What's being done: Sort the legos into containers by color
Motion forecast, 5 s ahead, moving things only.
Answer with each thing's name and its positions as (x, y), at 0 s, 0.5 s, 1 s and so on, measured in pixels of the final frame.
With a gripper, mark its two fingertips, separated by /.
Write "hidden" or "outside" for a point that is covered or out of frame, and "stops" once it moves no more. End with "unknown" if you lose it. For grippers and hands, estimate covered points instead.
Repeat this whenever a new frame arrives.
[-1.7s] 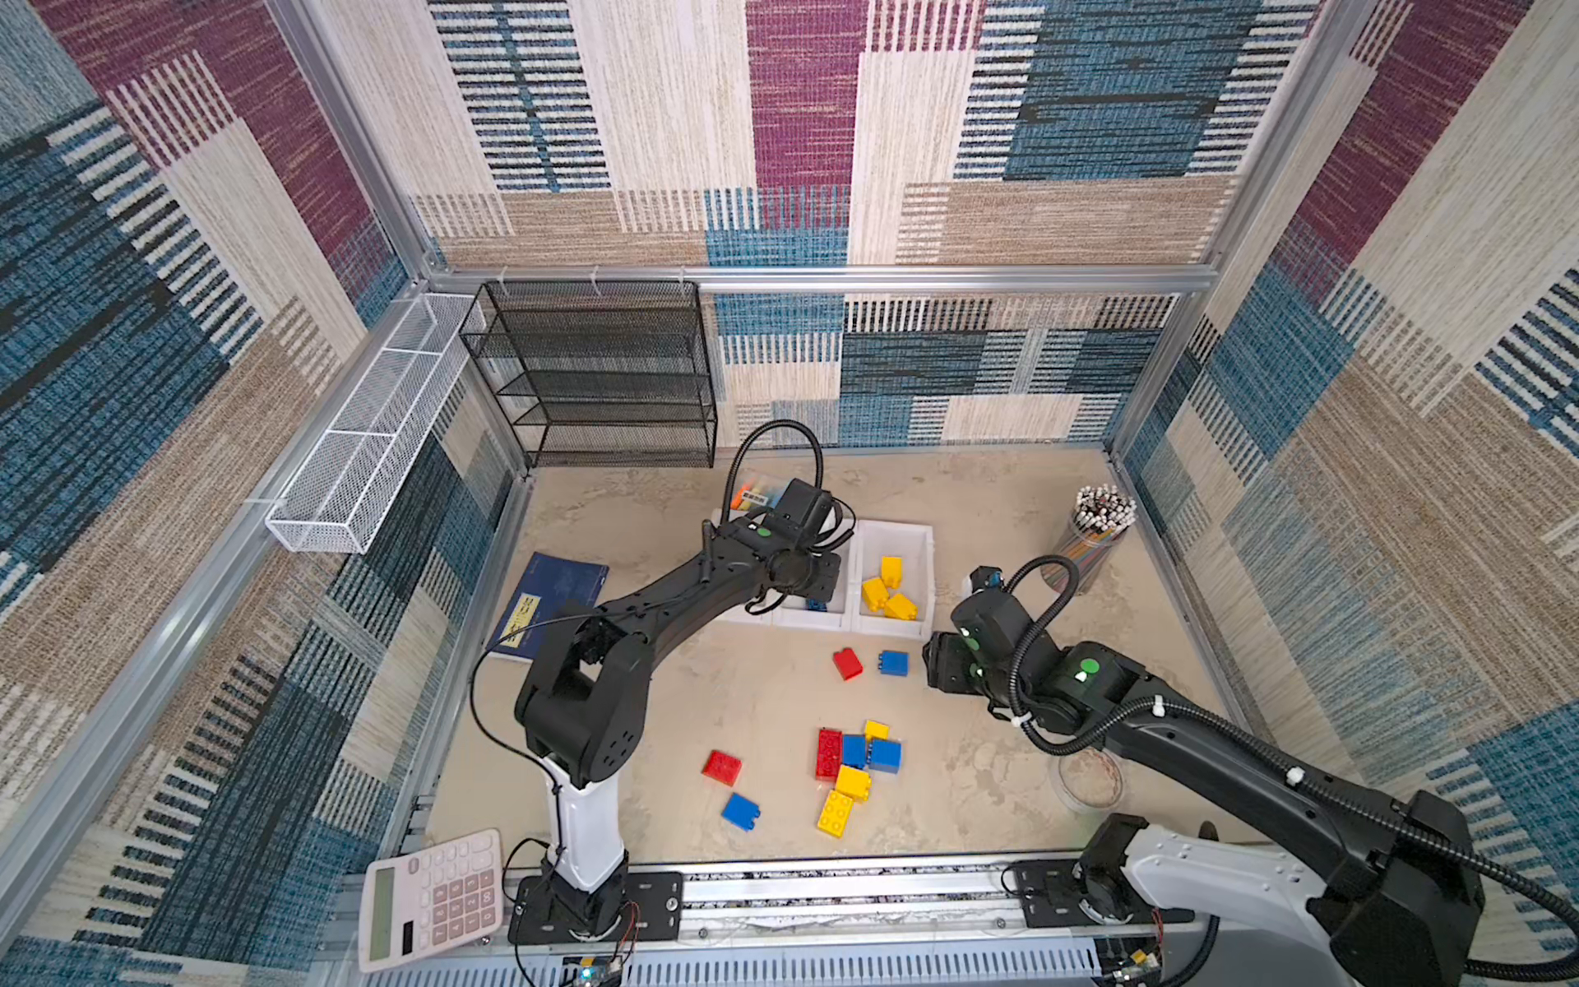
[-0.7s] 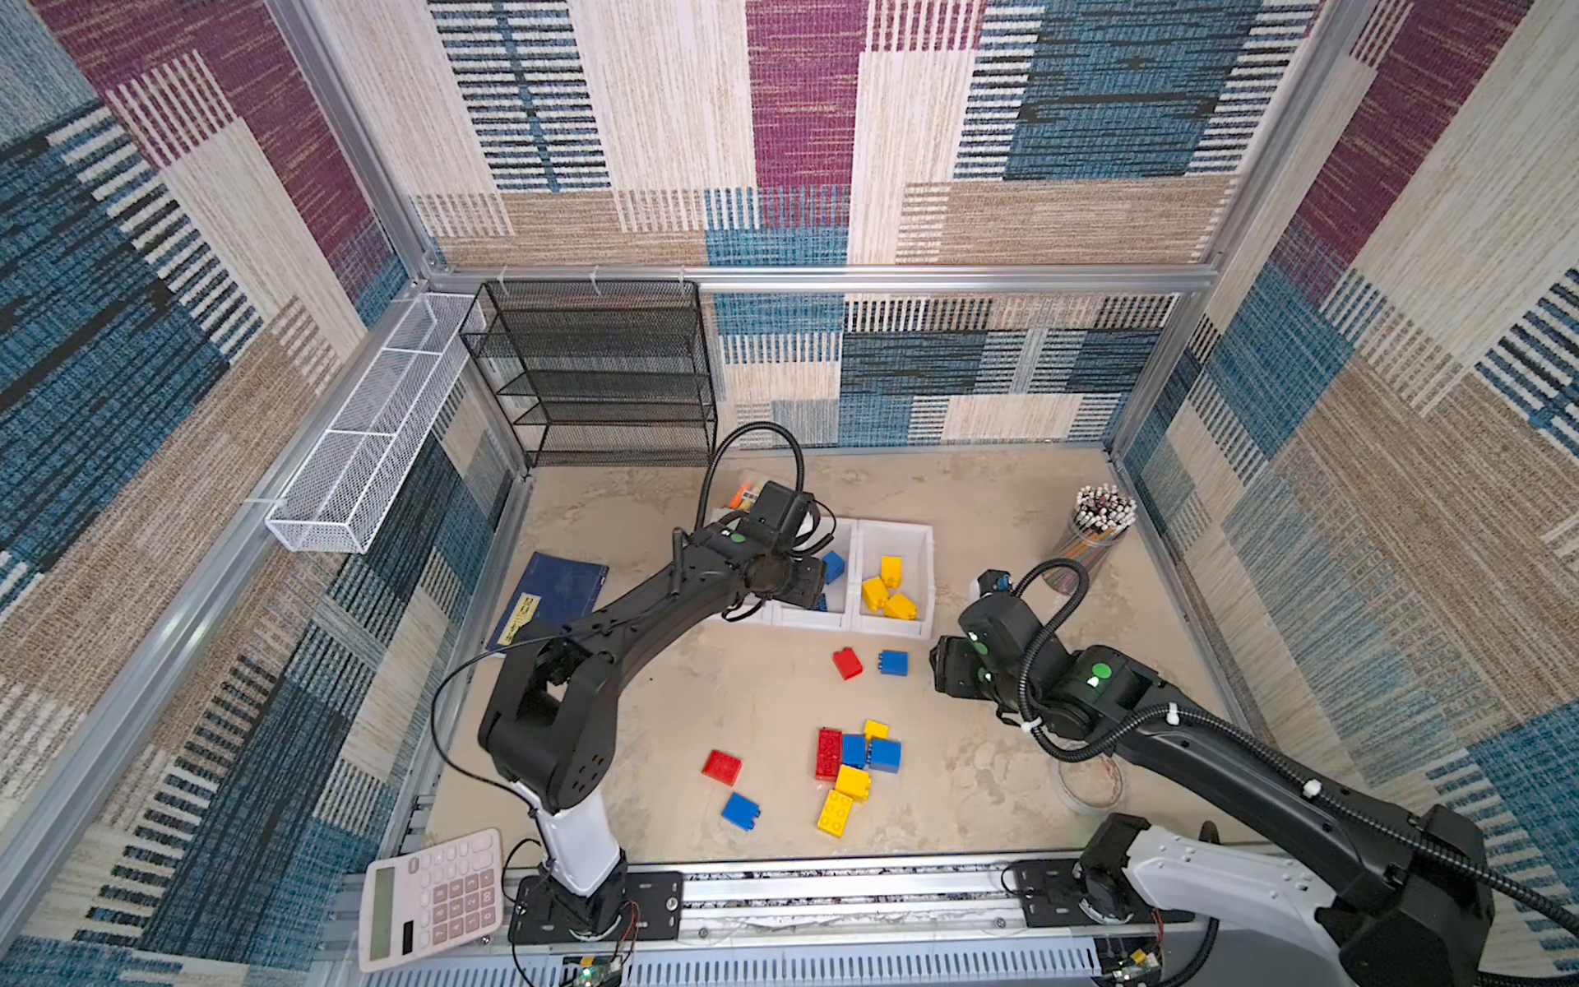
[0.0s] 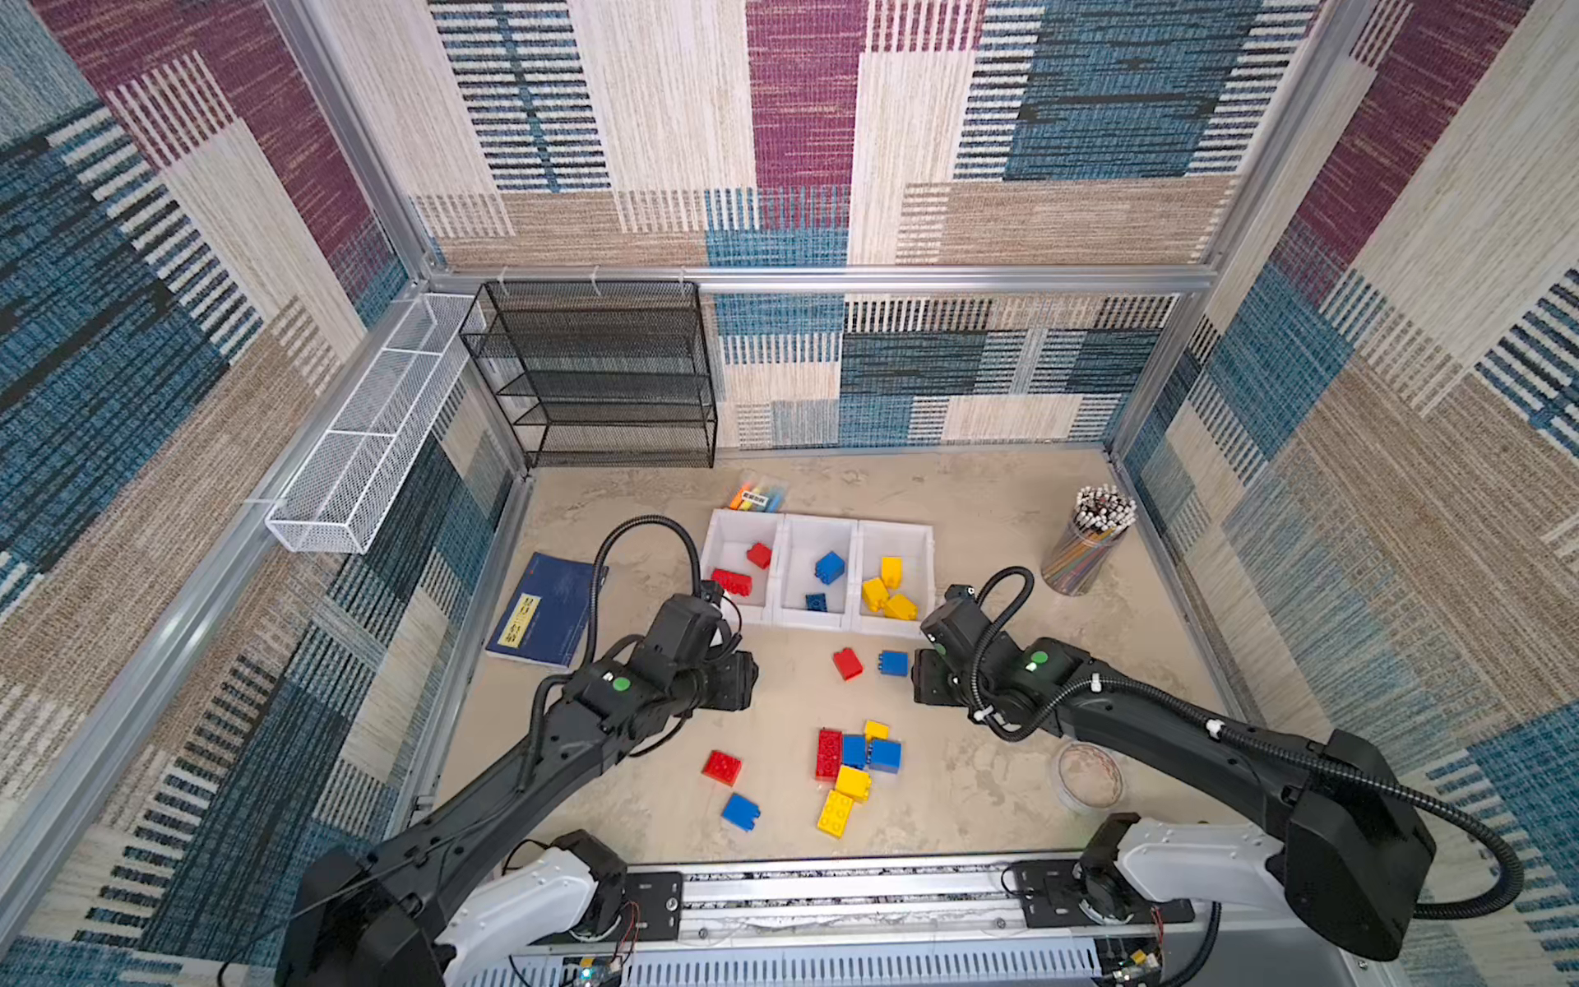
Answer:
long red lego brick: (829, 753) (829, 753) (829, 753) hidden (823, 763) (822, 765) hidden hidden (738, 575) stops
robot's left gripper: (717, 668)/(756, 671) (685, 700)/(727, 699) (671, 714)/(713, 711) (671, 720)/(713, 716) (671, 721)/(713, 717) (673, 721)/(715, 717) (674, 720)/(715, 716) (675, 723)/(716, 718) (673, 731)/(714, 725) stops
robot's right gripper: (912, 675)/(953, 677) (863, 695)/(901, 691) (811, 747)/(845, 738) (803, 756)/(835, 747) (799, 757)/(829, 748) (796, 757)/(816, 750) (786, 639)/(805, 634) (744, 541)/(762, 535) (717, 549)/(749, 539) (717, 535)/(753, 525) (755, 554)/(792, 543)

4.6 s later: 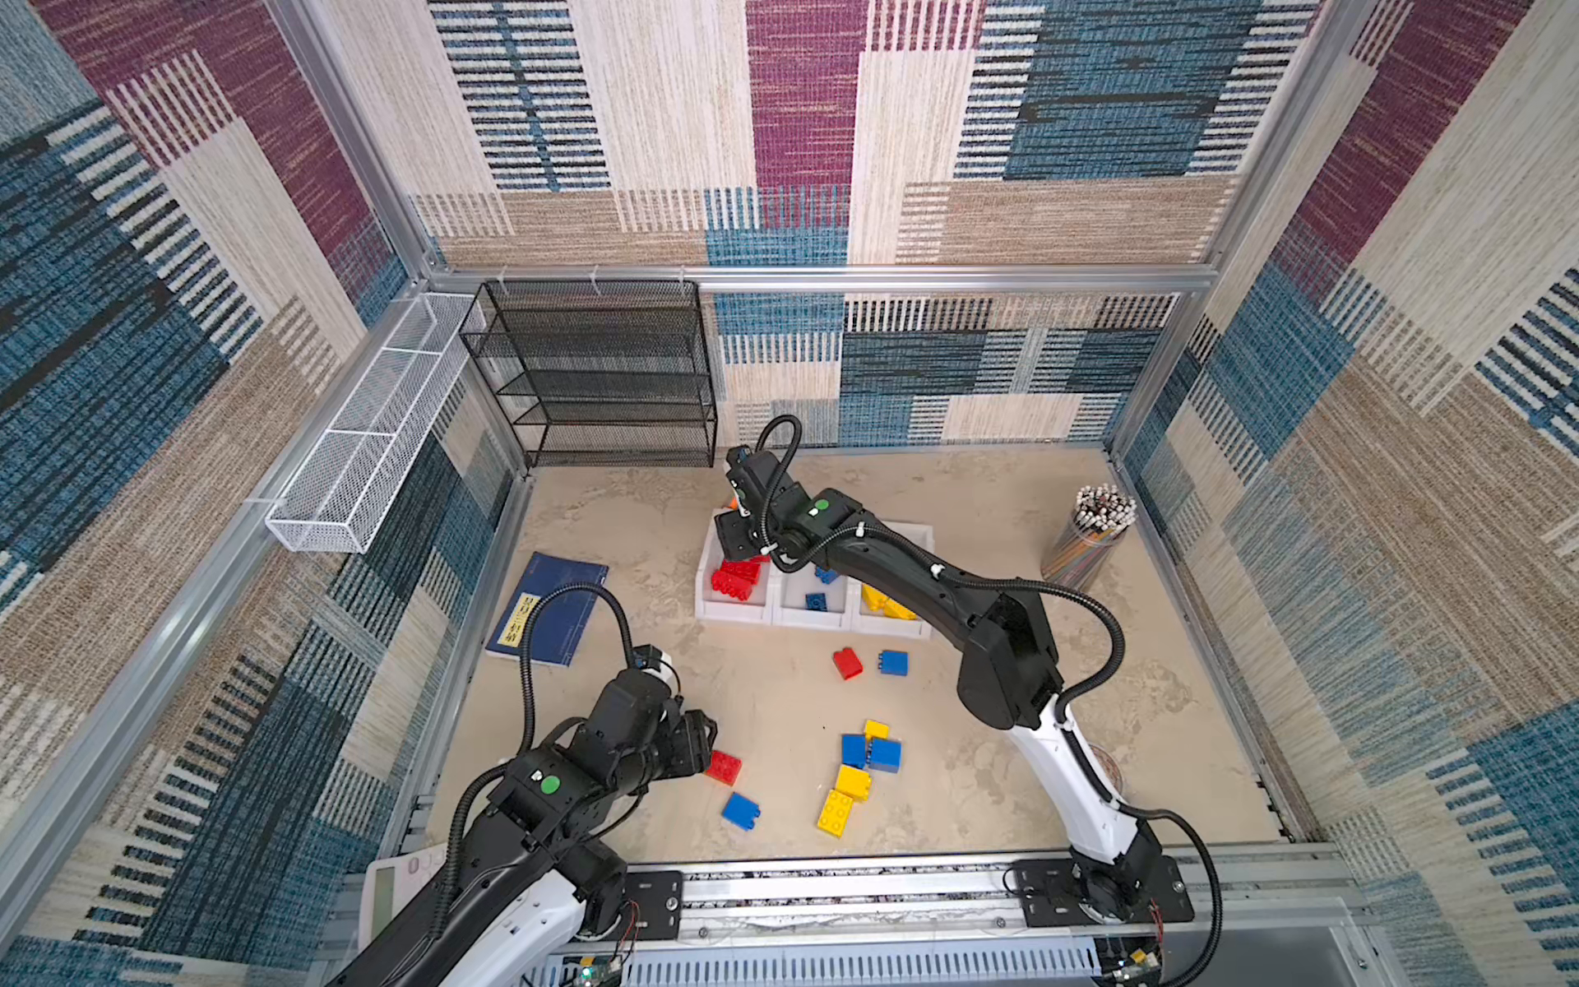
red lego brick: (720, 767) hidden hidden hidden hidden hidden hidden hidden (757, 587) stops
robot's left gripper: (674, 734)/(715, 728) (679, 745)/(720, 739) (697, 788)/(738, 781) (714, 772)/(755, 762) (724, 759)/(762, 754) (738, 748)/(760, 747) (743, 655)/(764, 654) (741, 572)/(760, 570) (733, 570)/(766, 567) (710, 614)/(745, 610) (688, 684)/(723, 674)
robot's right gripper: (719, 533)/(755, 522) (772, 562)/(810, 553) (861, 619)/(902, 616) (887, 624)/(930, 626) (896, 633)/(939, 637) (898, 636)/(940, 640) (906, 630)/(947, 635) (924, 631)/(964, 638) (931, 637)/(973, 645) (927, 654)/(969, 660) (903, 676)/(945, 678)

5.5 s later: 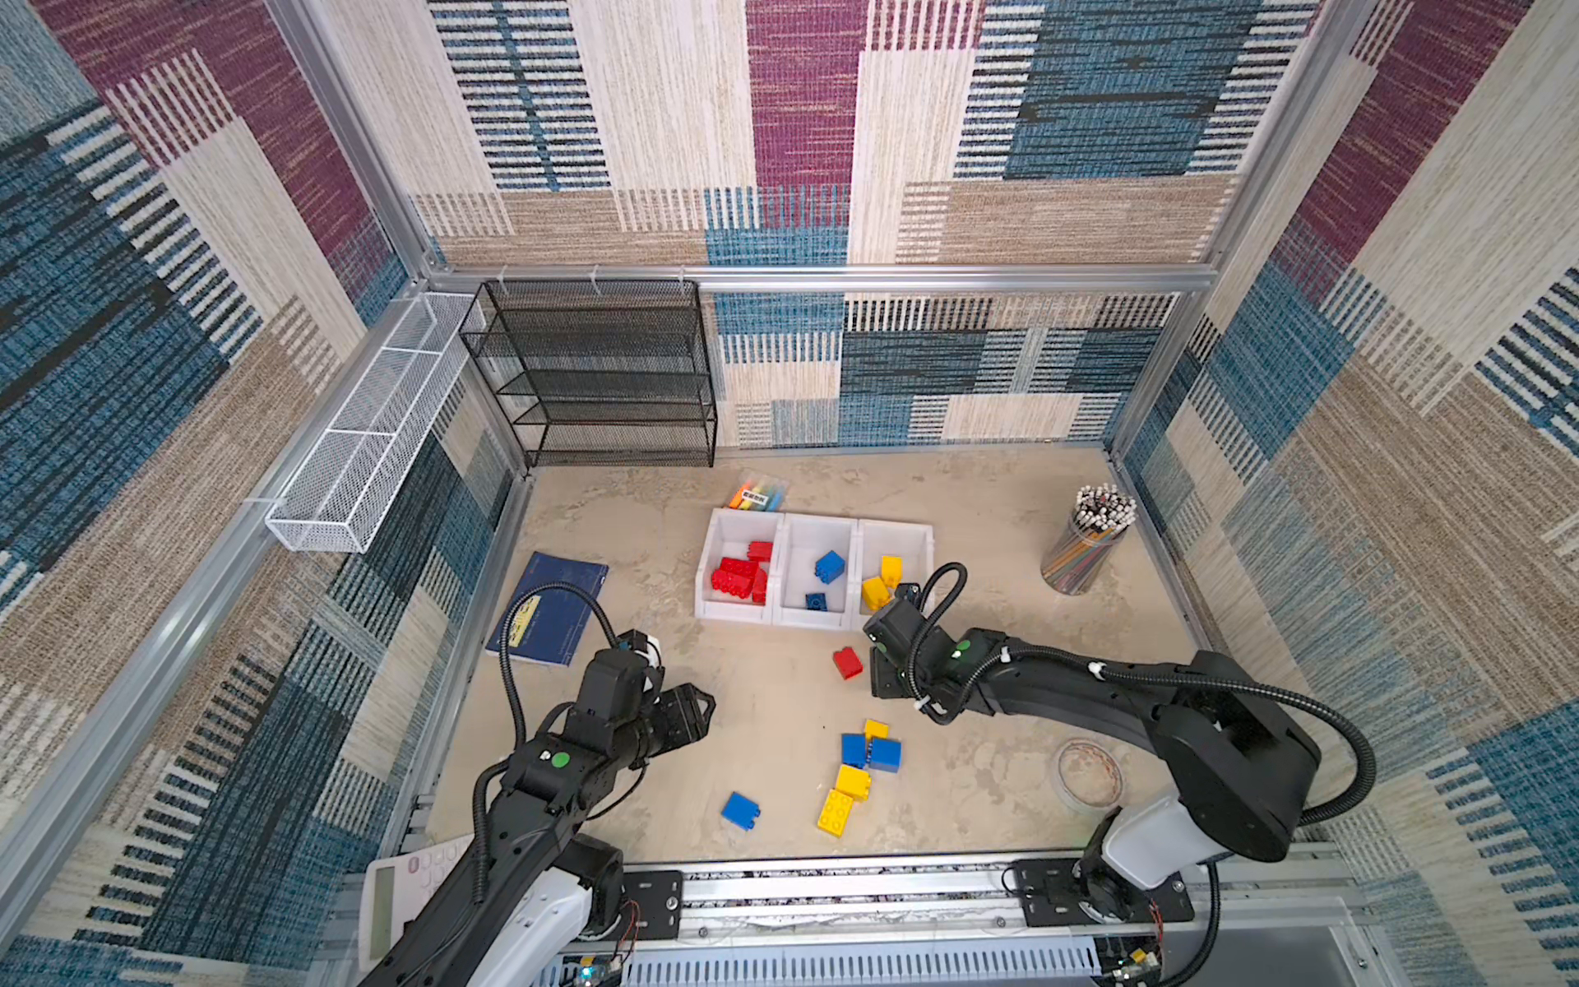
robot's left gripper: (679, 715)/(713, 702) (677, 724)/(711, 710) (677, 726)/(710, 712) (677, 727)/(710, 713) (676, 729)/(710, 715) (675, 736)/(708, 721) (704, 756)/(738, 748) (713, 806)/(754, 807) (719, 810)/(759, 818) (732, 804)/(767, 819) (745, 803)/(771, 817)
robot's right gripper: (876, 669)/(915, 668) (873, 659)/(909, 659) (881, 664)/(907, 664) (881, 650)/(907, 650) (813, 559)/(838, 555) (798, 564)/(836, 557) (845, 592)/(889, 589) (889, 627)/(935, 628) (893, 629)/(940, 633) (897, 631)/(944, 635) (909, 635)/(956, 642)

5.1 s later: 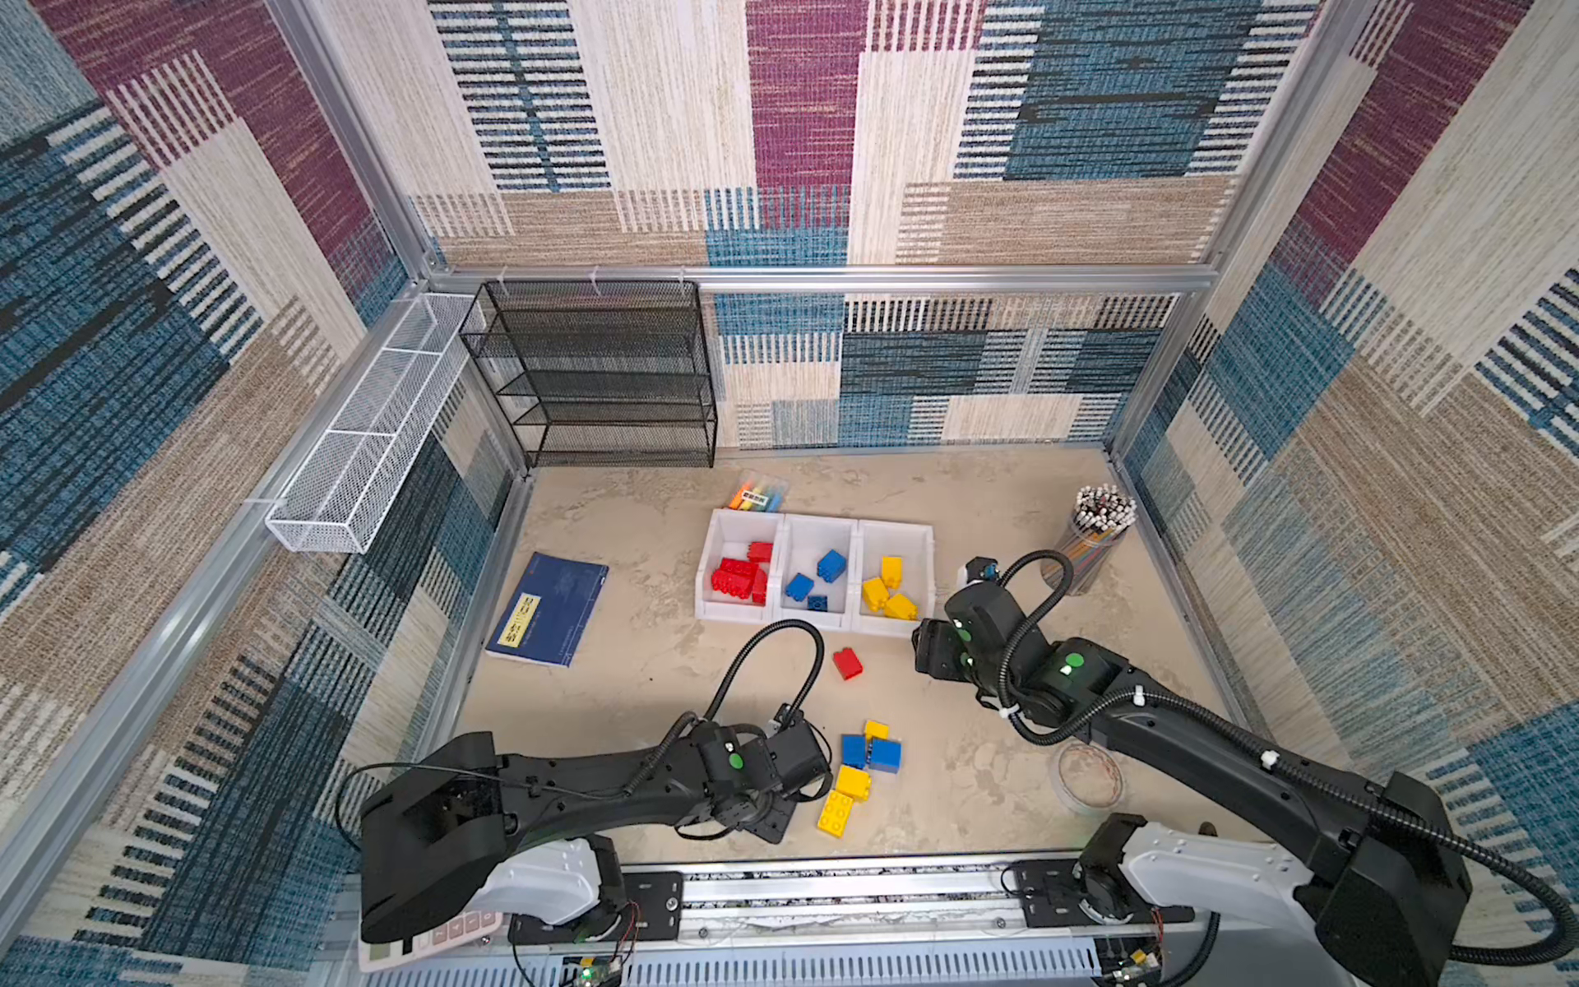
robot's left gripper: (753, 798)/(779, 812) (789, 690)/(816, 699) (808, 573)/(832, 577) (810, 566)/(841, 571) (777, 600)/(812, 605) (714, 686)/(752, 687) (693, 712)/(732, 710) (691, 718)/(729, 715) (686, 720)/(724, 716) stops
robot's right gripper: (913, 637)/(960, 643) (923, 635)/(969, 642) (919, 625)/(966, 632) (922, 615)/(971, 622) (911, 628)/(956, 630) (848, 664)/(890, 653) (829, 673)/(864, 660) (831, 669)/(852, 661) (825, 668)/(843, 660) (750, 569)/(767, 560) (724, 541)/(750, 527)

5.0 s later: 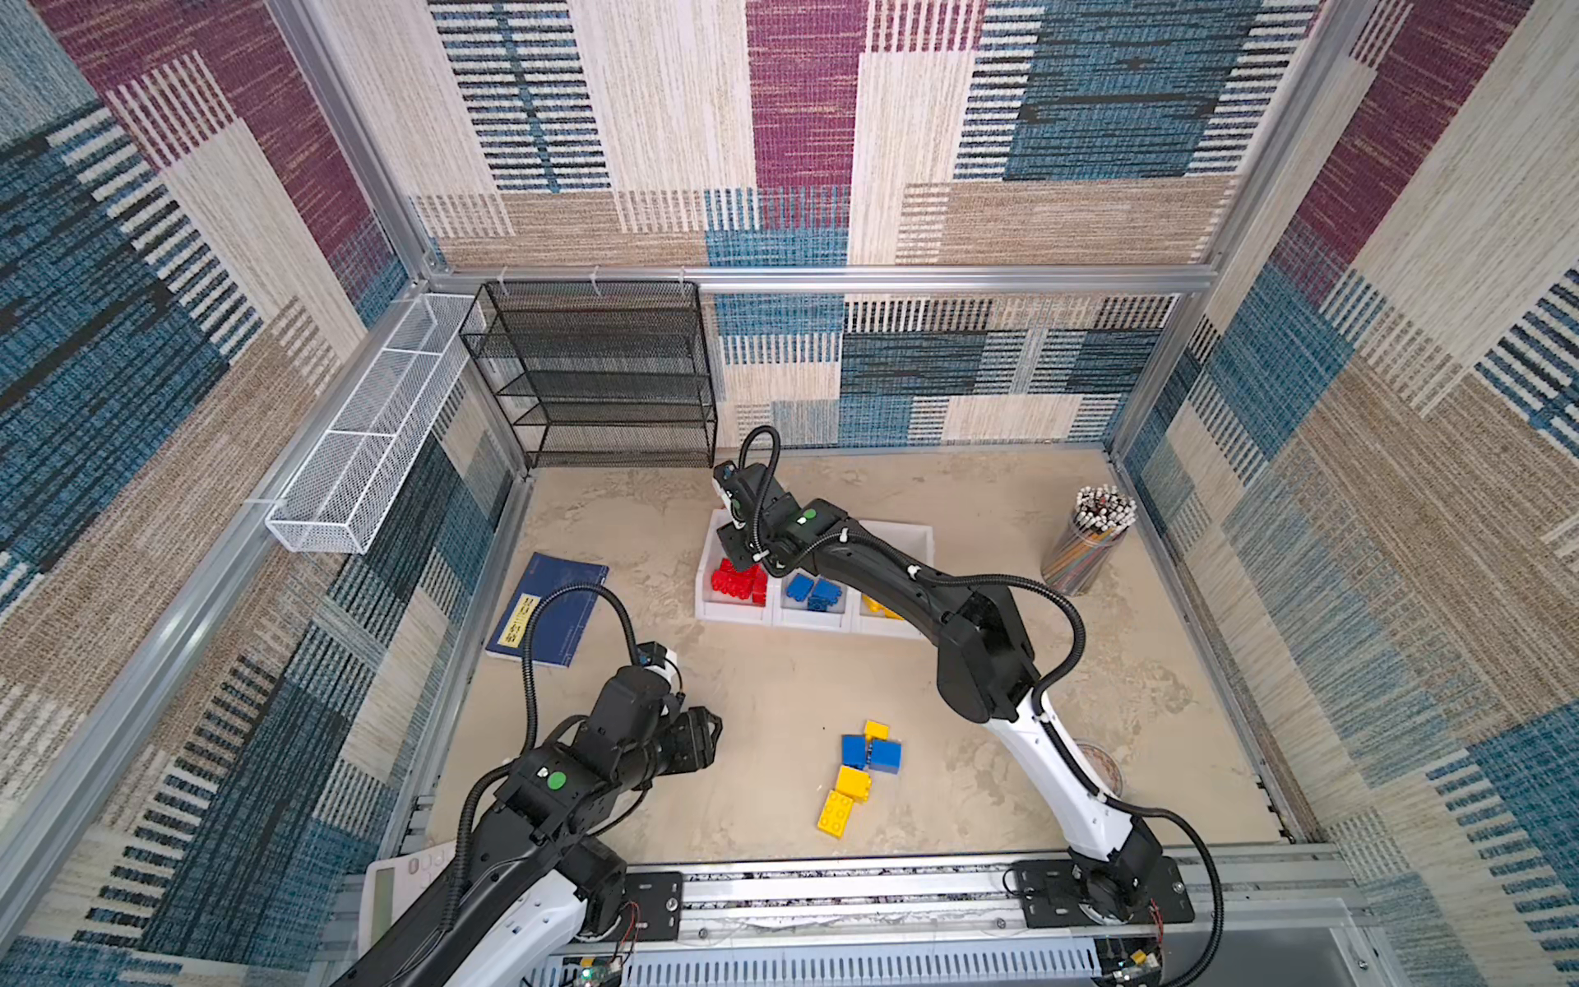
yellow lego brick: (851, 782) (851, 782) (851, 782) (851, 782) (851, 782) hidden hidden hidden hidden (908, 590) (908, 590)
robot's left gripper: (682, 729)/(720, 724) (683, 729)/(720, 724) (697, 732)/(735, 729) (778, 752)/(816, 766) (823, 763)/(862, 784) (845, 772)/(882, 794) (847, 778)/(875, 795) (857, 664)/(886, 678) (896, 565)/(923, 573) (896, 558)/(929, 566) (838, 584)/(874, 592)
robot's right gripper: (725, 539)/(749, 527) (734, 540)/(766, 524) (835, 575)/(875, 562) (935, 635)/(980, 639) (943, 643)/(988, 650) stops

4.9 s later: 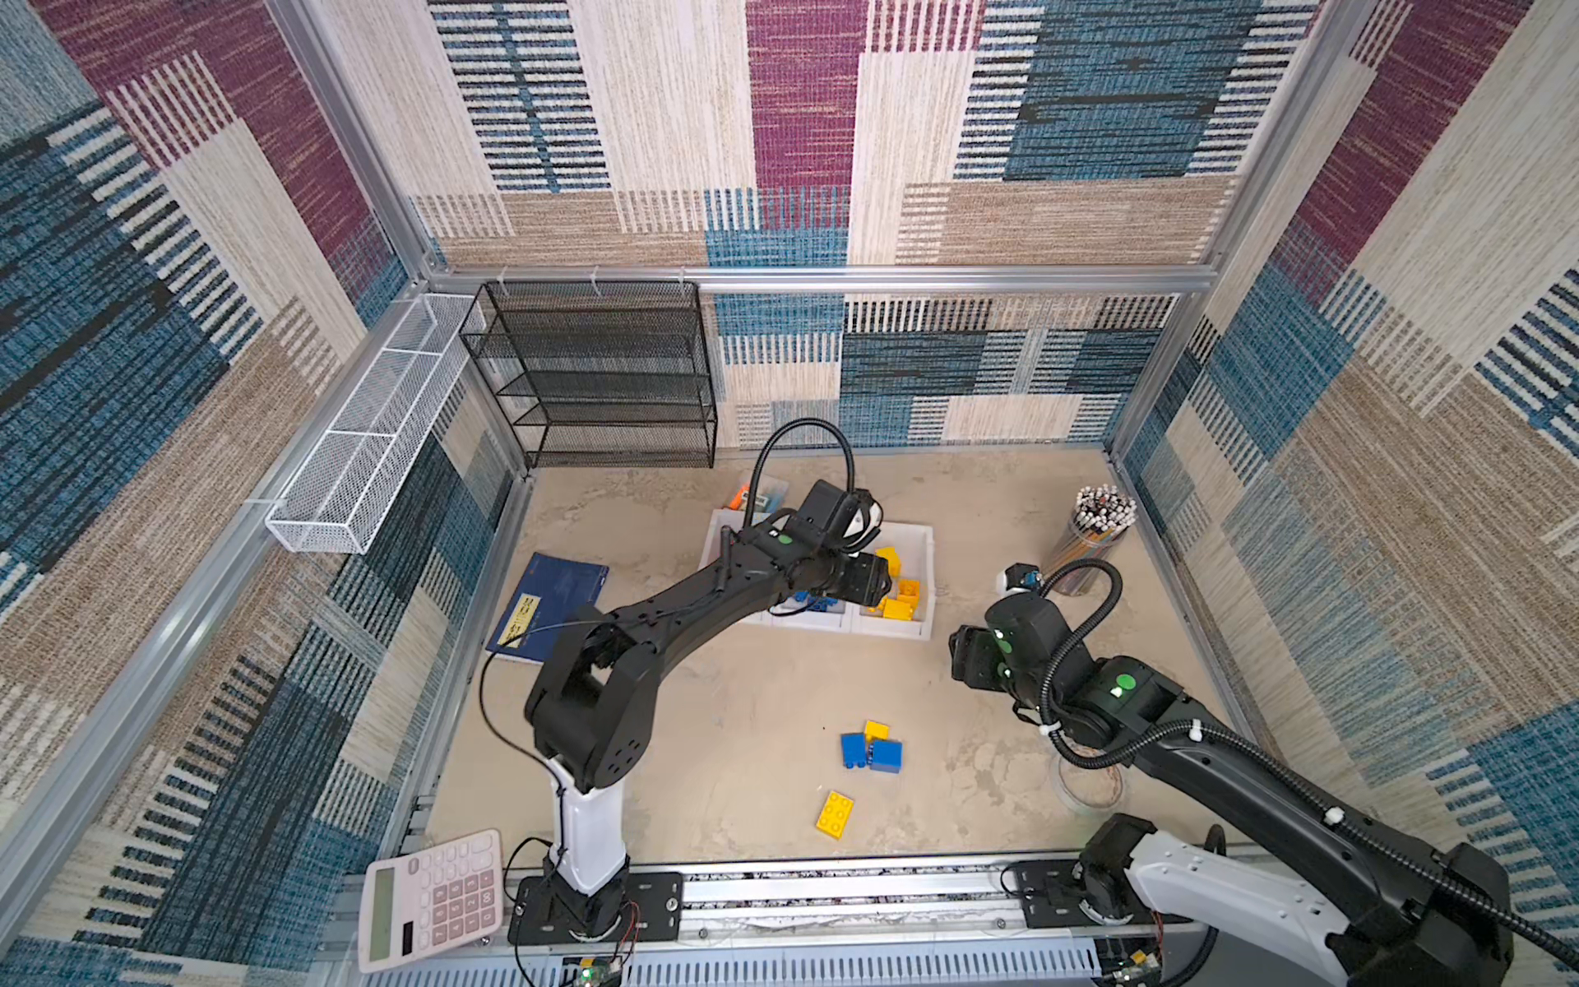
long yellow lego brick: (834, 812) (834, 812) hidden hidden hidden hidden hidden hidden hidden hidden (893, 582)
robot's left gripper: (856, 577)/(890, 585) (735, 648)/(775, 652) (685, 697)/(726, 695) (676, 717)/(717, 713) (676, 721)/(717, 716) (678, 724)/(718, 719) (679, 725)/(719, 719) (681, 728)/(721, 721) (683, 733)/(722, 726) stops
robot's right gripper: (950, 640)/(997, 647) (891, 698)/(935, 695) (833, 787)/(878, 774) (814, 804)/(861, 788) (831, 813)/(877, 797) (840, 816)/(867, 807) (839, 774)/(861, 769) (877, 617)/(898, 615) (877, 569)/(897, 566) (884, 551)/(907, 549) (891, 541)/(931, 538)

